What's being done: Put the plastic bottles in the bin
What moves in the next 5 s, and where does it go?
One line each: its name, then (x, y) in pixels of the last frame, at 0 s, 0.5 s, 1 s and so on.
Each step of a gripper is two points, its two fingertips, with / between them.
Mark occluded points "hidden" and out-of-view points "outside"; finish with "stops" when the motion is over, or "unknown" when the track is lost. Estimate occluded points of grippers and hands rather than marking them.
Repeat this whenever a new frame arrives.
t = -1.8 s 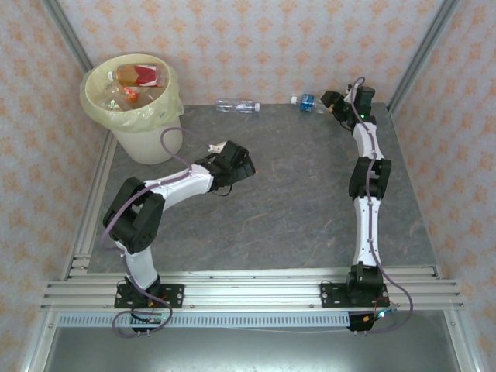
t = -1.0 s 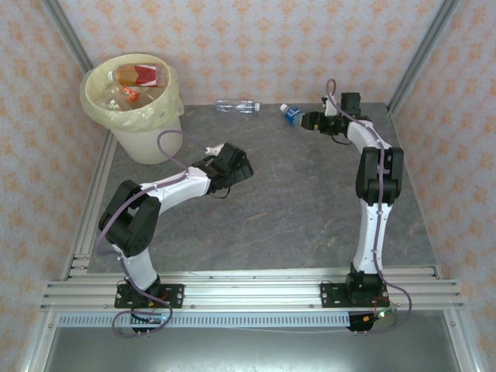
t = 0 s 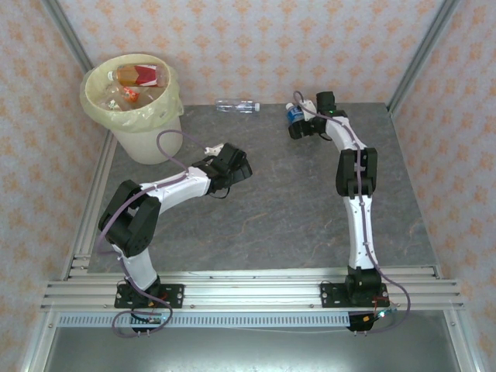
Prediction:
blue-label water bottle: (296, 119) (307, 120) (312, 124) (296, 137) (286, 139) (262, 133) (215, 113) (168, 94) (153, 93) (138, 93) (126, 92)
robot's left gripper: (219, 179)/(243, 168) (222, 180)/(246, 169) (258, 154)/(275, 148) (275, 143)/(290, 140) (275, 141)/(289, 136) (278, 138)/(286, 134) (240, 127)/(250, 120) (159, 87)/(170, 75) (115, 87)/(122, 70) (104, 88)/(112, 63) (98, 89)/(106, 58)
robot's right gripper: (292, 132)/(307, 126) (303, 138)/(316, 134) (308, 140)/(322, 137) (283, 160)/(293, 154) (271, 162)/(279, 156) (268, 164)/(281, 154) (281, 158)/(303, 145) (300, 142)/(329, 137) (309, 140)/(339, 140) (313, 139)/(342, 141) (315, 139)/(344, 142)

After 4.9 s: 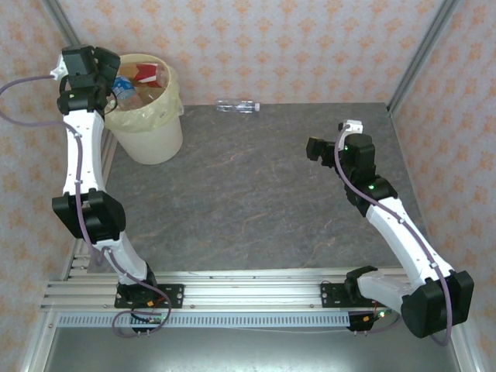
robot's left gripper: (98, 90)/(107, 59) (114, 77)/(123, 48) (122, 82)/(132, 55) (116, 79)/(126, 51) (165, 58)/(183, 36) (228, 80)/(254, 71) (228, 109)/(250, 99) (219, 99)/(240, 92) (205, 105)/(225, 95) (209, 106)/(225, 94) (220, 105)/(234, 96)
robot's right gripper: (315, 139)/(344, 142) (315, 140)/(344, 143) (316, 141)/(345, 144) (318, 141)/(346, 146) (317, 137)/(342, 148) (310, 115)/(326, 133) (299, 98)/(305, 118) (289, 93)/(295, 112) (287, 98)/(295, 116) (283, 102)/(292, 119) (284, 111)/(293, 127)

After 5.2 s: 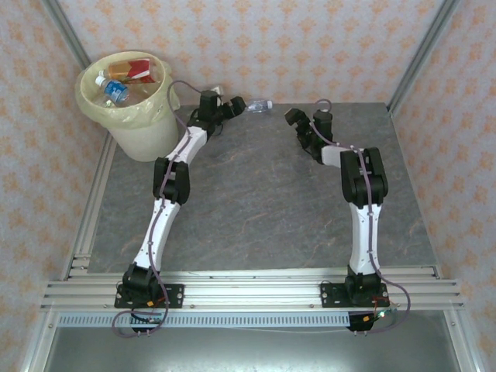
clear unlabelled plastic bottle: (250, 107) (266, 108) (266, 108) (266, 108) (268, 108) (268, 111) (264, 132) (260, 154) (257, 168) (255, 182) (255, 181)
robot's left gripper: (227, 110)/(242, 102) (253, 125)/(269, 122) (248, 115)/(268, 112) (239, 109)/(260, 111) (244, 118)/(264, 118) (249, 117)/(260, 118) (245, 136)/(256, 137) (237, 183)/(251, 186) (237, 173)/(262, 182) (245, 178)/(263, 187) (245, 180)/(257, 187)
robot's right gripper: (287, 114)/(298, 130) (304, 117)/(314, 135) (305, 123)/(316, 142) (305, 120)/(316, 139) (304, 121)/(315, 140) (304, 122)/(315, 141) (306, 124)/(318, 142) (313, 136)/(325, 155) (315, 141)/(329, 159) stops

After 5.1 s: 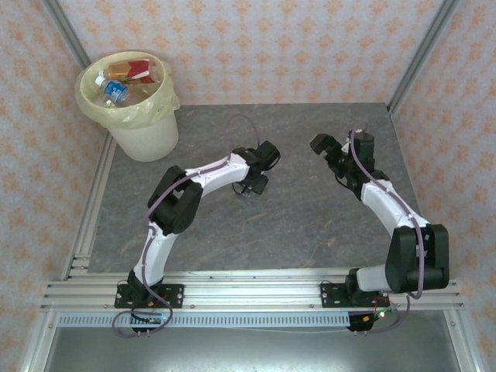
clear unlabelled plastic bottle: (255, 181) (221, 122) (153, 61) (138, 46) (139, 76) (137, 89) (134, 92) (132, 94) stops
robot's left gripper: (245, 180)/(257, 186) (225, 139)/(239, 140) (146, 65)/(163, 62) (122, 55)/(140, 61) (122, 73)/(142, 84) (120, 75)/(143, 87) (111, 77)/(136, 82) (109, 85)/(137, 72) (98, 137)/(125, 119) (119, 193)/(143, 177) (138, 179)/(164, 171)
robot's right gripper: (315, 142)/(330, 158) (312, 136)/(328, 151) (313, 136)/(329, 151) (316, 137)/(331, 153) (318, 137)/(334, 154) (318, 139)/(333, 156) (318, 139)/(333, 157) (318, 139)/(334, 157) (338, 141)/(358, 158) (357, 173)/(382, 188) (342, 169)/(368, 178)

